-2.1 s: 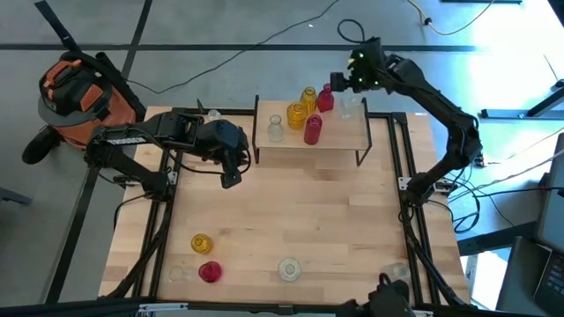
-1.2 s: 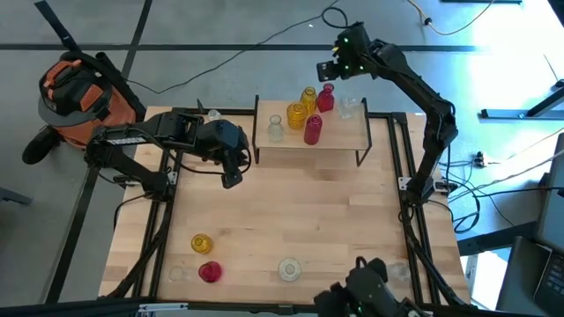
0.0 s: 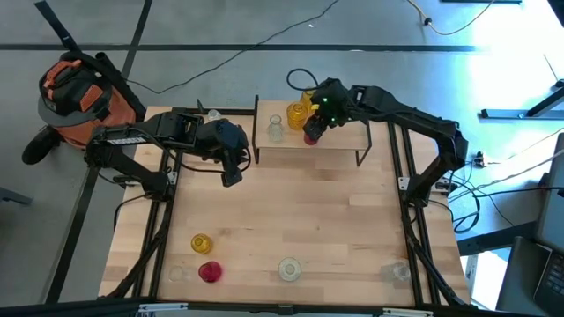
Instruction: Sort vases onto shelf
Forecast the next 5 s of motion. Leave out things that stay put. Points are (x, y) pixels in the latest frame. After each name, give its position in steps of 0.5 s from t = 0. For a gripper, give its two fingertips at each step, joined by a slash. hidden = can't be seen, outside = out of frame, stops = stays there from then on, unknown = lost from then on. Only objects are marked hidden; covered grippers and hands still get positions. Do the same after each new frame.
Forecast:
slim red vase: (312, 130) (318, 127) (323, 123) (327, 119) stops
robot's left gripper: (246, 156)/(247, 160) (246, 156)/(247, 160) (246, 155)/(247, 160) (246, 155)/(247, 160) (246, 155)/(247, 160) (246, 155)/(247, 160) (246, 155)/(247, 160) (257, 145)/(258, 149) (285, 102)/(286, 103) (287, 108)/(287, 108) (295, 109)/(295, 109)
robot's right gripper: (309, 126)/(316, 120) (315, 122)/(320, 118) (323, 113)/(329, 110) (325, 109)/(332, 106) (325, 108)/(332, 105) (324, 107)/(331, 105) (323, 109)/(336, 104) (324, 101)/(336, 96) (328, 107)/(338, 100) (335, 109)/(346, 101) (333, 99)/(343, 92)

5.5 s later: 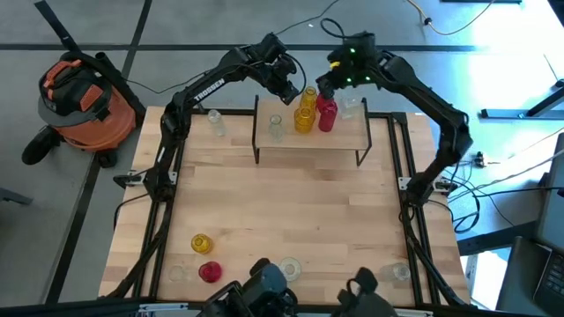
robot's left gripper: (296, 96)/(296, 96) (298, 91)/(298, 91) (286, 88)/(286, 88) stops
robot's right gripper: (318, 80)/(318, 80) (317, 80)/(317, 80) (312, 87)/(312, 87) (307, 92)/(307, 92) (302, 91)/(302, 91) (302, 91)/(302, 91) (307, 84)/(307, 84) (323, 86)/(323, 86) (329, 85)/(329, 85) (330, 90)/(330, 90) (330, 92)/(330, 92)

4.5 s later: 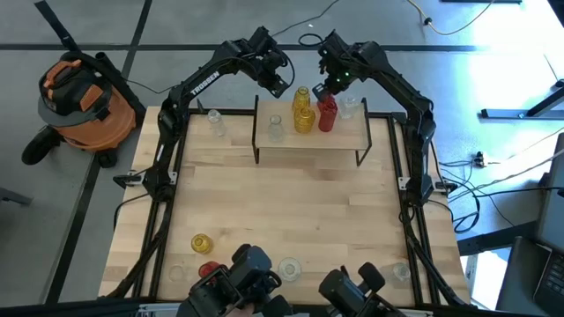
slim clear vase: (216, 122) (216, 122) (216, 122) (216, 122) (216, 122) (216, 122) (216, 122) (217, 122) (220, 122) (223, 123) (227, 115)
robot's left gripper: (283, 89)/(283, 89) (283, 89)/(283, 89) (283, 88)/(283, 88) (261, 73)/(261, 73) (226, 100)/(226, 100) (216, 112)/(216, 112) (211, 107)/(220, 111) (209, 113)/(220, 118) (214, 114)/(224, 119) stops
robot's right gripper: (330, 90)/(330, 90) (330, 92)/(330, 92) (333, 87)/(333, 87) (331, 86)/(331, 86) (337, 126)/(337, 126) (351, 132)/(351, 132) (345, 118)/(345, 118) stops

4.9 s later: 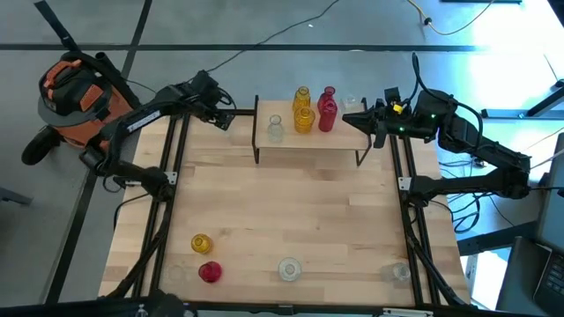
slim clear vase: (226, 123) (232, 80) (245, 87) (259, 94) (272, 100) stops
robot's left gripper: (217, 116)/(227, 121) (219, 69)/(230, 75) (260, 60)/(269, 69) (265, 78)/(273, 88) (268, 86)/(275, 95) (267, 89)/(274, 99) (268, 88)/(275, 97) (268, 87)/(275, 97) (268, 88)/(275, 97) (265, 84)/(275, 97) (253, 79)/(264, 90)
robot's right gripper: (343, 117)/(343, 117) (342, 117)/(342, 117) (336, 124)/(336, 124) stops

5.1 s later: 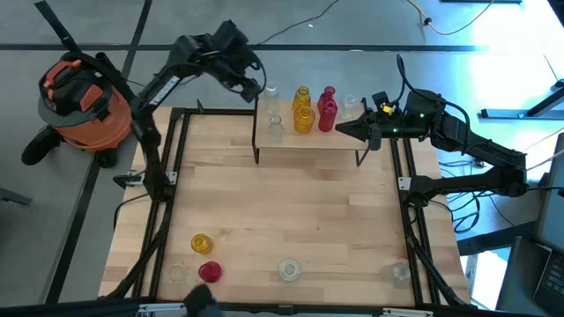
round clear vase: (276, 129) (276, 129) (276, 128) (275, 127) (273, 123) (270, 119) stops
robot's left gripper: (249, 83)/(259, 94) (275, 138)/(277, 143) (286, 142)/(286, 142) (281, 133)/(281, 133) (277, 126)/(277, 126) (279, 125)/(279, 125) (261, 144)/(261, 144) (247, 176)/(247, 176) (242, 189)/(242, 189) (242, 192)/(242, 192) (241, 194)/(241, 194)
robot's right gripper: (336, 127)/(336, 127) (336, 129)/(336, 129) (337, 138)/(337, 138) (337, 141)/(337, 141) (338, 141)/(338, 141) (337, 141)/(337, 141) (342, 188)/(342, 188) (384, 244)/(385, 241) (393, 275)/(405, 265) (394, 280)/(405, 273) (396, 277)/(402, 273)

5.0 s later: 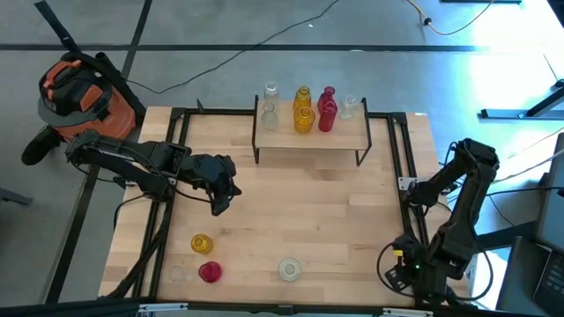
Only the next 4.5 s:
clear glass vase: (396, 276) (379, 262) (357, 233) (352, 190) (347, 147) (343, 120) (345, 115) stops
robot's right gripper: (396, 277)/(402, 273) (379, 256)/(384, 253) (357, 224)/(362, 220) (359, 148)/(365, 144) (356, 116)/(362, 113) (345, 110)/(351, 107) (350, 109)/(356, 107) (351, 101)/(357, 99) (352, 106)/(358, 104) (349, 110)/(355, 108)

